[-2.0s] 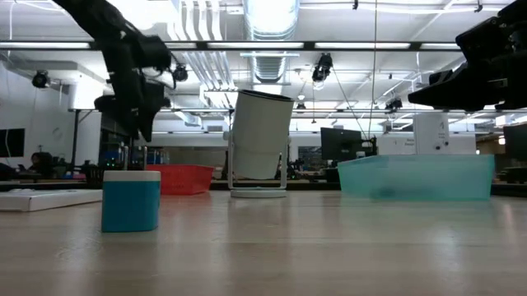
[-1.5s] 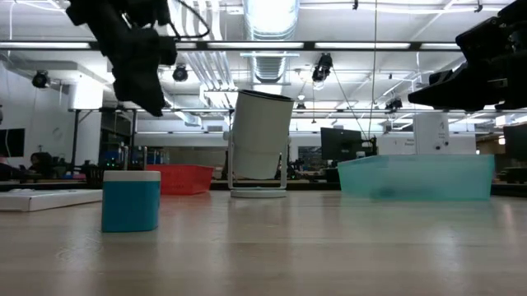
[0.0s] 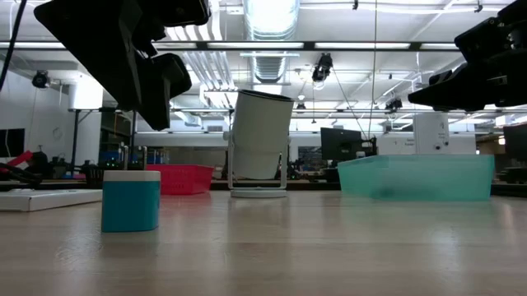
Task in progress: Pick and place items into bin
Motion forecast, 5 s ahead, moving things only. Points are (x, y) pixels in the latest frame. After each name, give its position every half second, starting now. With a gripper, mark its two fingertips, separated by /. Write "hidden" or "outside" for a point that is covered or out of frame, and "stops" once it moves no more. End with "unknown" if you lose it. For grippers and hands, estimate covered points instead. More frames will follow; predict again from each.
blue and white plug charger: (131, 200) (131, 200) (131, 200) (133, 199) (122, 193) (98, 165) (125, 119) (152, 125) hidden hidden hidden
robot's left gripper: (155, 116)/(129, 95) (160, 141)/(121, 111) (153, 186)/(111, 173) (158, 186)/(117, 174) (146, 184)/(125, 178) (94, 155)/(77, 153) (129, 115)/(122, 112) (152, 119)/(152, 119) (143, 145)/(145, 145) (139, 152)/(140, 155) (134, 150)/(137, 155)

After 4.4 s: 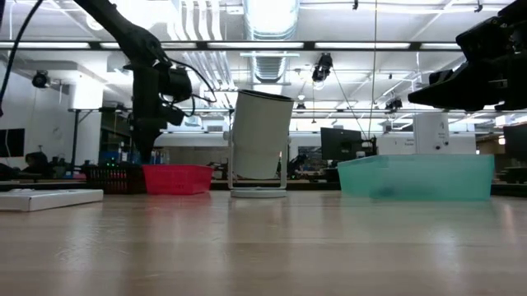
flat white box: (45, 200) (45, 200) (45, 200) (45, 200) (45, 200) (43, 200) (34, 200) (37, 200) (37, 200) stops
robot's left gripper: (141, 153)/(142, 155) (136, 150)/(139, 155) (103, 140)/(105, 145) (46, 144)/(56, 152) (18, 162)/(33, 170) (24, 166)/(38, 174) (4, 171)/(15, 182) (19, 166)/(30, 174) (13, 170)/(25, 180) outside/(7, 199) (5, 194)/(10, 199)

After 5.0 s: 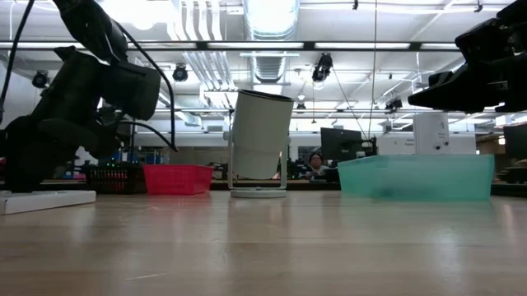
flat white box: (33, 201) (23, 196) (89, 161) (143, 135) (182, 122) (182, 139) (182, 149) (176, 160) hidden hidden hidden
robot's left gripper: (5, 194)/(10, 199) (17, 196)/(17, 196) (89, 159)/(89, 159) (156, 104)/(156, 104) (168, 105)/(168, 106) (167, 122)/(167, 122) (166, 132)/(166, 132) (160, 144)/(160, 144) (157, 142)/(165, 143) (183, 140)/(191, 137) (99, 150)/(88, 139)

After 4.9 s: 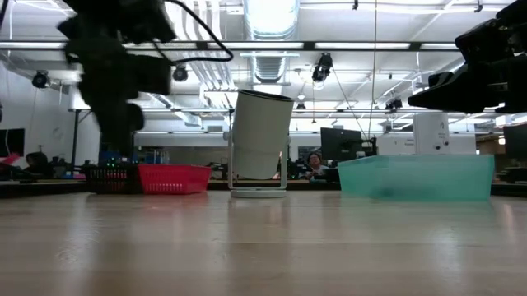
white box with green edge: hidden hidden hidden hidden (29, 202) (123, 161) (167, 122) (171, 115) (172, 130) (173, 141) hidden
robot's left gripper: (125, 148)/(119, 137) (14, 153)/outside outside outside outside (112, 163)/(112, 163) (161, 102)/(161, 102) (152, 108)/(152, 108) (153, 125)/(154, 125) (155, 138)/(155, 138) (156, 148)/(156, 148)

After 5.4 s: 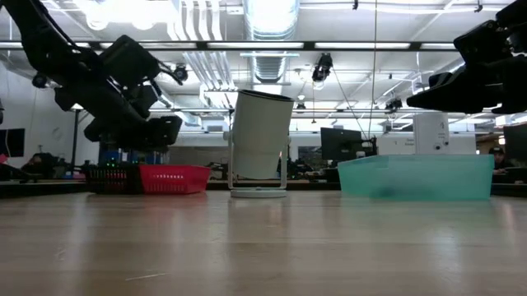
robot's left gripper: (153, 144)/(163, 145) (207, 113)/(205, 108) (177, 101)/(174, 100) (142, 78)/(142, 78) (121, 84)/(120, 83) (116, 86)/(115, 85) (115, 80)/(114, 80) (113, 77)/(112, 76) (113, 79)/(112, 79) (116, 75)/(115, 74) (116, 75)/(115, 74)
robot's right gripper: (406, 104)/(406, 104) (406, 104)/(406, 104) (406, 104)/(406, 104) (406, 105)/(406, 105) (406, 106)/(406, 106) (417, 85)/(417, 85) (408, 87)/(408, 87) (416, 77)/(416, 78) (421, 74)/(421, 74) stops

